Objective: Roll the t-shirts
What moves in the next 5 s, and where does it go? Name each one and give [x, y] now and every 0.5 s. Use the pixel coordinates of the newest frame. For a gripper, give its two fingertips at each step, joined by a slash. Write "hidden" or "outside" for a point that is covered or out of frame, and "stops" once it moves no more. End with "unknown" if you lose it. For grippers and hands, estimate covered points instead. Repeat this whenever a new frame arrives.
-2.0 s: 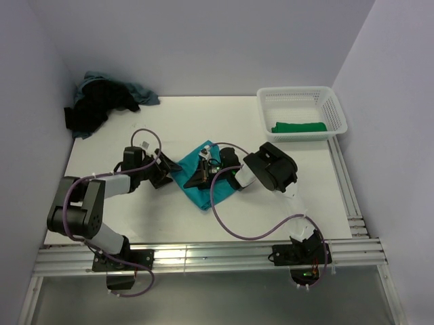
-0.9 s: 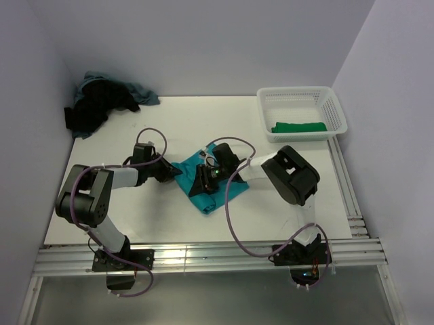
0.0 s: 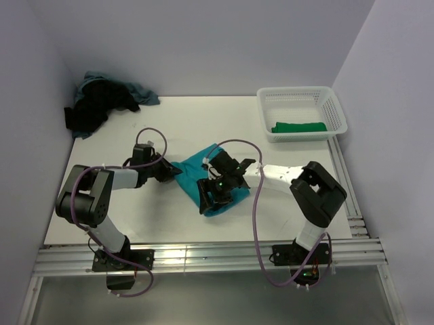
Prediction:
teal t-shirt: [211, 180] [213, 182] [214, 184] [213, 186] [214, 187] [214, 188] [214, 191] [214, 192] stops
robot's left gripper: [180, 172]/[181, 172] [183, 174]/[183, 174] [183, 175]/[184, 175] [183, 175]/[184, 175] [184, 175]/[184, 174] [184, 176]/[184, 175] [183, 177]/[184, 176] [183, 177]/[184, 177] [183, 178]/[184, 178] [183, 179]/[183, 178] [182, 182]/[185, 178]
robot's right gripper: [200, 212]/[214, 209] [200, 201]/[214, 200] [190, 186]/[204, 181] [199, 207]/[207, 202] [201, 207]/[211, 202] [198, 205]/[208, 200] [189, 215]/[203, 206] [183, 194]/[198, 184] [179, 202]/[192, 192] [184, 200]/[193, 194] [192, 200]/[192, 200]

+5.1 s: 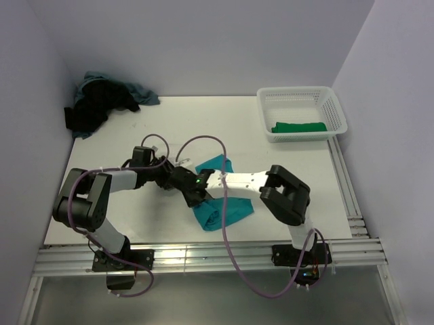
teal t-shirt: [218, 193] [218, 195] [216, 198] [216, 197] [214, 197] [209, 195] [206, 190] stops
robot's left gripper: [181, 182]/[186, 176] [173, 172]/[180, 162] [183, 179]/[190, 170] [184, 182]/[190, 174] [193, 178]/[193, 178] [186, 169]/[186, 169] [183, 165]/[183, 165] stops
robot's right gripper: [194, 200]/[194, 200] [198, 201]/[198, 201] [194, 204]/[194, 204] [192, 203]/[192, 203] [189, 200]/[192, 204] [185, 193]/[196, 197] [193, 190]/[209, 192] [189, 201]/[204, 202] [193, 208]/[193, 208] [184, 218]/[199, 221] [203, 190]/[216, 193]

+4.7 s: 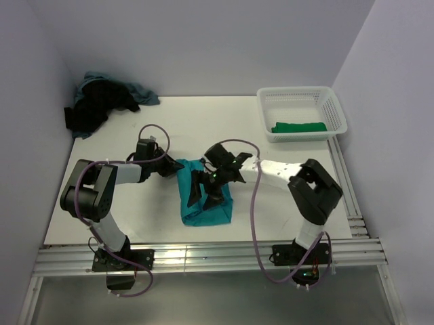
teal t-shirt: [204, 193] [204, 192] [205, 193] [208, 189] [210, 180] [212, 174] [213, 176] stops
robot's left gripper: [182, 167]/[182, 167] [182, 167]/[182, 167] [183, 168]/[183, 168] [183, 169]/[183, 169] [185, 158]/[185, 158] [185, 159]/[185, 159] [186, 160]/[186, 160] [187, 162]/[187, 162] stops
robot's right gripper: [188, 205]/[203, 209] [214, 176]/[226, 178] [218, 166]/[228, 169] [220, 161]/[220, 161] [215, 141]/[223, 143] [215, 146]/[230, 147] [188, 173]/[204, 168] [184, 187]/[200, 178] [190, 185]/[202, 177] [188, 187]/[199, 178] [188, 190]/[197, 182]

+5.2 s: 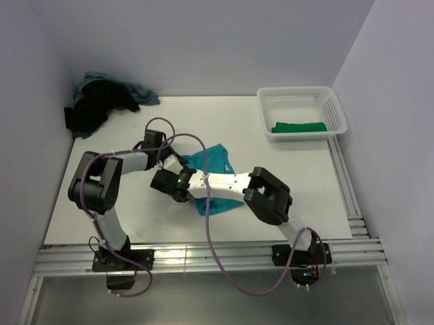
robot's left gripper: [187, 163]/[187, 163] [187, 164]/[187, 164] [185, 168]/[190, 163] [181, 167]/[188, 157] [189, 171]/[195, 163] [197, 164]/[197, 164] [195, 163]/[195, 163] [195, 163]/[195, 163] [195, 165]/[195, 165] stops
robot's right gripper: [191, 190]/[199, 184] [197, 188]/[197, 188] [205, 187]/[205, 187] [201, 191]/[201, 191] [201, 190]/[201, 190] [198, 186]/[200, 188] [203, 167]/[214, 168] [184, 183]/[196, 178] [188, 186]/[200, 180] [193, 187]/[199, 184] [199, 186]/[199, 186]

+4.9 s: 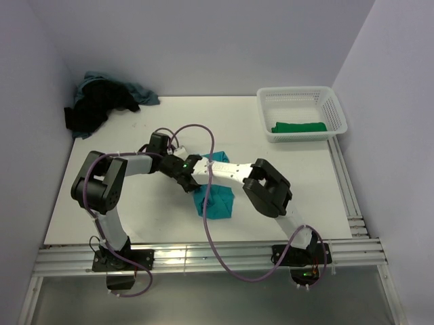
teal t-shirt: [212, 185] [226, 188] [229, 190] [229, 191] [229, 191] [227, 191] [223, 188] [224, 186] [224, 184] stops
robot's left gripper: [195, 166]/[195, 166] [172, 154]/[177, 147] [188, 156]/[194, 149] [205, 158]/[215, 153] [216, 162]/[220, 162] [213, 158]/[213, 158] [208, 155]/[208, 155] [208, 154]/[208, 154] [206, 153]/[207, 153] [173, 158]/[185, 152] [194, 169]/[203, 161]
robot's right gripper: [197, 185]/[197, 185] [213, 193]/[213, 193] [216, 198]/[216, 198] [215, 200]/[215, 200] [215, 201]/[215, 201] [212, 204]/[212, 204] [211, 197]/[211, 197] [214, 195]/[214, 195] [215, 192]/[215, 192] stops

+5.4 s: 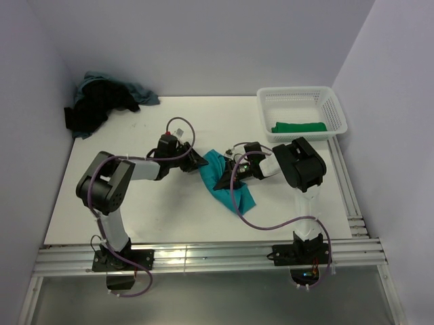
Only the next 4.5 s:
robot's left gripper: [205, 164]/[207, 163] [204, 164]/[204, 164] [202, 163]/[202, 163] [202, 164]/[202, 164] [203, 164]/[203, 164] [202, 165]/[202, 165] [202, 165]/[202, 165] [201, 168]/[202, 167] [180, 155]/[187, 150] [189, 162]/[196, 158]
robot's right gripper: [215, 190]/[215, 190] [214, 185]/[217, 189] [216, 176]/[227, 175] [206, 193]/[217, 184] [201, 196]/[210, 187] [208, 193]/[215, 185] [213, 190]/[216, 186] [217, 189]/[217, 189] [215, 189]/[215, 189] [211, 189]/[211, 189]

